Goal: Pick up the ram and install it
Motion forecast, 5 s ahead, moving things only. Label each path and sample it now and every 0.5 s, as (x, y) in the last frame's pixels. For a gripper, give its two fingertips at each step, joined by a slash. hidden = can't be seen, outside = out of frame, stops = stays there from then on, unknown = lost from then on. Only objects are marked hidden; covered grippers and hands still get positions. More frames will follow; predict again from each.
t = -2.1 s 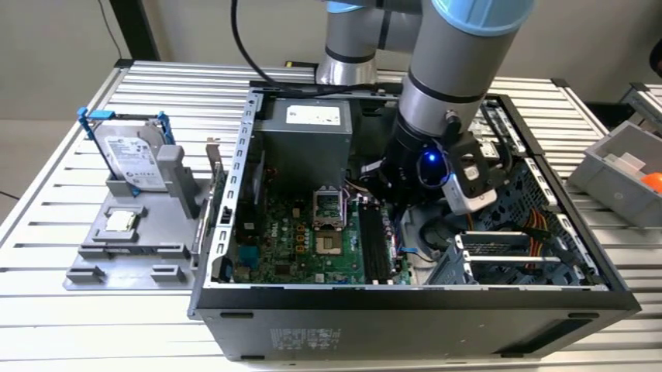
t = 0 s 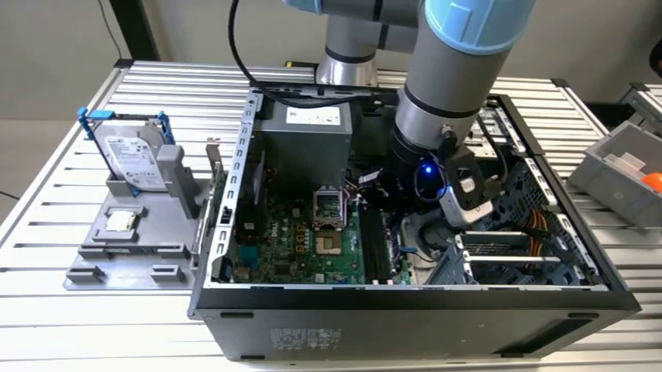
RAM stick: (392, 229) (392, 231) (392, 234) (391, 236) (391, 238) (391, 238) stops

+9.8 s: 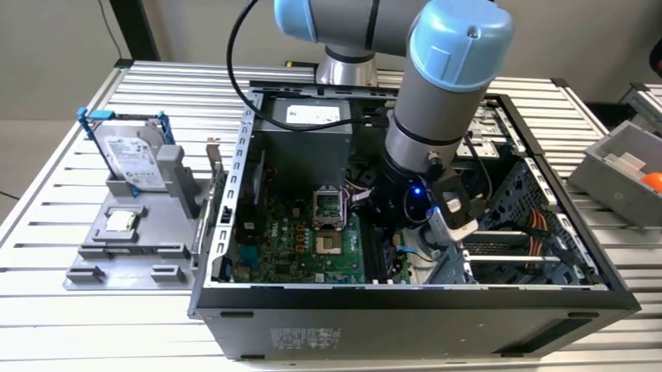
gripper: (385, 237)/(385, 237) (385, 238)/(385, 238) (385, 238)/(385, 238) (415, 234)/(359, 232) (415, 234)/(359, 233) (416, 232)/(359, 231) (419, 226)/(361, 224) (420, 222)/(362, 220) (389, 226)/(389, 226) stops

